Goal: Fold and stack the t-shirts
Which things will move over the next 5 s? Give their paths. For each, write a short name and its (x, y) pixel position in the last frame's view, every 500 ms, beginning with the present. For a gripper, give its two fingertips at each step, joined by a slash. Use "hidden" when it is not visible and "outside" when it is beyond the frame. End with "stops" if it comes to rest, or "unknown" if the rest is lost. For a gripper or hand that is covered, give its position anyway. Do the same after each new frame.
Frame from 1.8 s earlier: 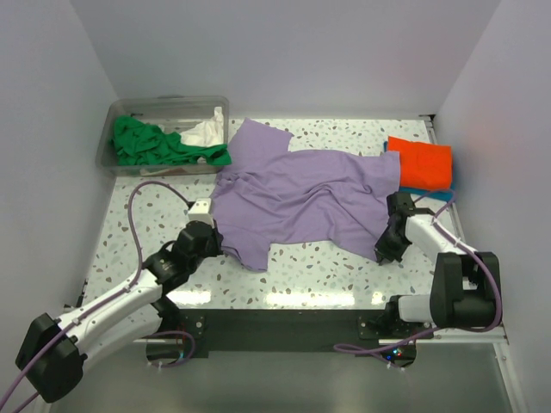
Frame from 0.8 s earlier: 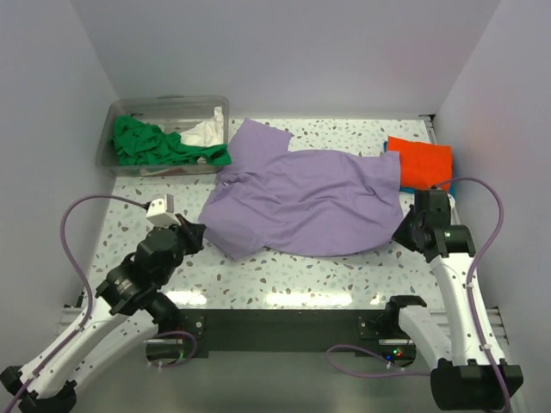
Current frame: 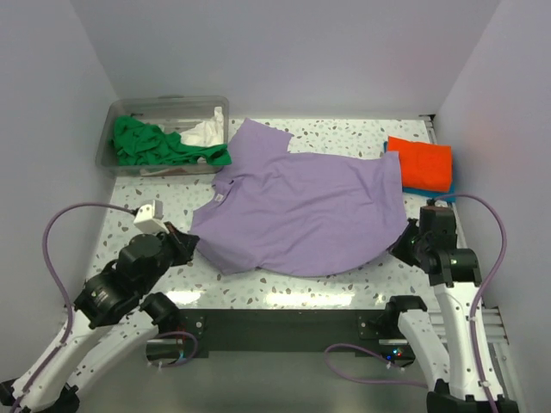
purple t-shirt: (297, 206) (299, 204) (297, 200) (297, 196) (297, 193) stops
robot's left gripper: (197, 237)/(197, 237) (208, 217)/(208, 217) (213, 203)/(213, 203) (207, 186)/(207, 186) (209, 175)/(209, 175) (219, 166)/(220, 166) (227, 153)/(247, 155) (205, 205)/(226, 203) (188, 228)/(205, 222) (189, 232)/(197, 229) (191, 232)/(195, 231)
robot's right gripper: (391, 248)/(391, 248) (388, 234)/(388, 234) (398, 224)/(398, 224) (401, 219)/(401, 219) (401, 212)/(402, 213) (398, 210)/(398, 210) (381, 192)/(404, 206) (355, 216)/(377, 228) stops

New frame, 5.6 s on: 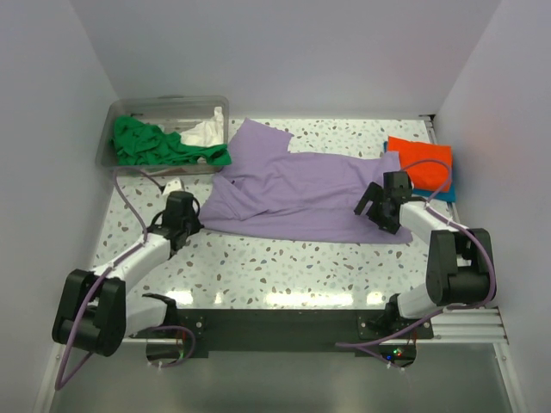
purple t-shirt: (300, 191) (300, 191) (300, 192) (302, 193) (301, 194) (300, 200) (300, 205) (300, 205) (300, 206) (298, 207) (296, 209)
robot's left gripper: (194, 222)/(194, 222) (192, 227)/(192, 227) (183, 228)/(187, 226) (227, 216)/(231, 216) (233, 226)/(236, 226) (224, 238)/(226, 238) (228, 239)/(230, 239) (235, 222)/(236, 222) (229, 234)/(229, 234) (226, 241)/(226, 241) (221, 245)/(221, 245)
robot's right gripper: (357, 213)/(380, 227) (358, 213)/(381, 227) (361, 214)/(384, 228) (354, 219)/(379, 229) (342, 226)/(367, 233) (344, 237)/(368, 246) (345, 242)/(370, 251) (322, 235)/(347, 240) (316, 236)/(341, 240) (313, 237)/(338, 240) (310, 243)/(335, 245)

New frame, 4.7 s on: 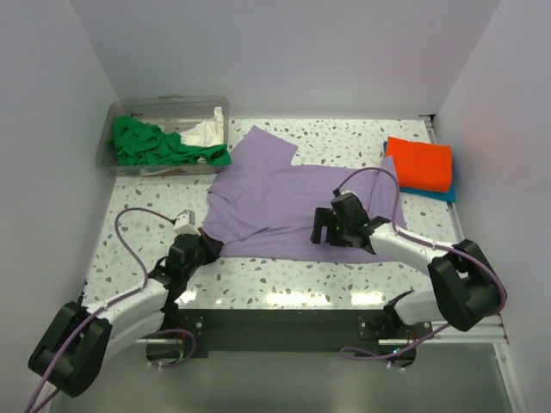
robot's left gripper: (221, 242)/(221, 242) (226, 247)/(226, 247) (241, 236)/(243, 236) (241, 237)/(247, 237) (240, 238)/(246, 237) (245, 236)/(245, 236) (254, 222)/(254, 222) (267, 217)/(267, 217) (273, 214)/(274, 214) (266, 201)/(281, 203) (234, 212)/(257, 213)
robot's right gripper: (311, 240)/(336, 242) (311, 245)/(336, 247) (313, 250)/(339, 252) (316, 253)/(341, 255) (316, 254)/(342, 256) (316, 254)/(342, 256) (316, 254)/(342, 256) (316, 253)/(341, 255) (316, 253)/(341, 255) (319, 253)/(345, 254) (309, 236)/(335, 236)

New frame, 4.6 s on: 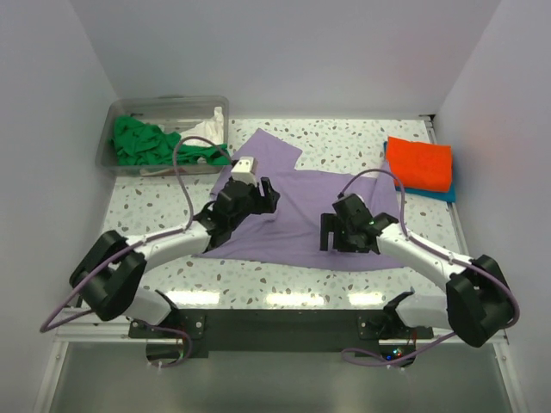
purple t-shirt: (297, 213) (298, 213) (296, 213) (295, 218) (295, 221) (293, 223) (290, 228) (289, 236) stops
robot's left gripper: (260, 193)/(278, 195) (229, 220)/(252, 219) (216, 231)/(238, 225) (211, 241)/(232, 233) (231, 222)/(254, 221) (236, 227)/(259, 227) (225, 239)/(246, 235) (221, 244)/(242, 240) (239, 219)/(263, 219) (238, 212)/(263, 213) (230, 226)/(254, 226)
robot's right gripper: (321, 247)/(348, 249) (303, 239)/(328, 239) (301, 244)/(325, 244) (301, 252)/(325, 252) (305, 235)/(332, 234) (306, 240)/(333, 239) (301, 245)/(328, 246) (301, 257)/(328, 259) (308, 237)/(338, 238) (327, 233)/(357, 237) (332, 247)/(362, 249)

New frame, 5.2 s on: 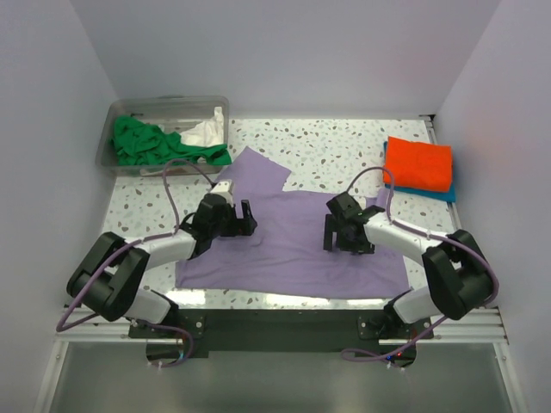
purple t-shirt: (289, 237) (287, 243) (286, 249) (286, 249) (286, 249) (286, 249) (286, 249) (286, 249) (287, 249) (287, 247) (289, 242)
robot's left gripper: (231, 223)/(255, 224) (226, 231)/(251, 231) (232, 205)/(259, 207) (236, 188)/(263, 190) (234, 189)/(260, 190) (237, 178)/(263, 179) (236, 156)/(258, 157) (241, 152)/(258, 154) (240, 155)/(251, 156) (248, 155)/(250, 155) (252, 151)/(252, 151)
robot's right gripper: (331, 249)/(360, 251) (328, 257)/(357, 261) (331, 218)/(362, 223) (381, 197)/(401, 205) (383, 204)/(397, 209) (384, 207)/(391, 209) (395, 213)/(396, 213) (399, 217)/(400, 217) (402, 218)/(403, 219) (404, 219)/(405, 219) (406, 208)/(407, 208)

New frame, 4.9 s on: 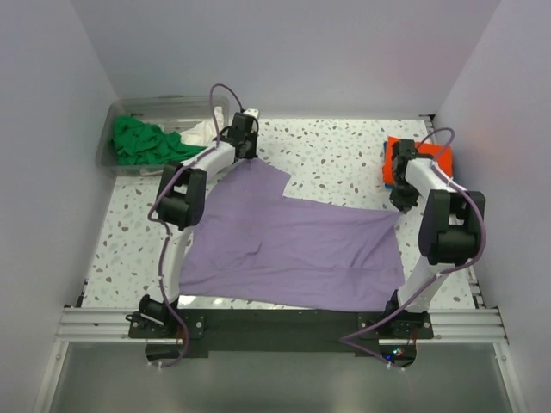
purple t-shirt: (288, 245) (295, 223) (295, 225) (298, 238) (298, 242) (297, 243) (297, 244) (297, 244) (297, 244) (299, 241) (300, 240)
robot's left gripper: (251, 153)/(251, 153) (251, 126)/(251, 126) (241, 133)/(241, 133) (229, 181)/(229, 181) (218, 202)/(218, 202) (213, 212)/(226, 215) (212, 208)/(231, 208) (225, 193)/(243, 192) (225, 198)/(243, 196) (220, 197)/(239, 195) (229, 190)/(248, 189)
robot's right gripper: (405, 212)/(406, 212) (406, 187)/(407, 187) (407, 195)/(408, 195) (408, 216)/(409, 216) (410, 223)/(411, 224) (402, 233)/(420, 240) (395, 221)/(410, 227) (396, 218)/(408, 224) (400, 225)/(401, 225) (411, 226)/(411, 226) (407, 210)/(420, 217)

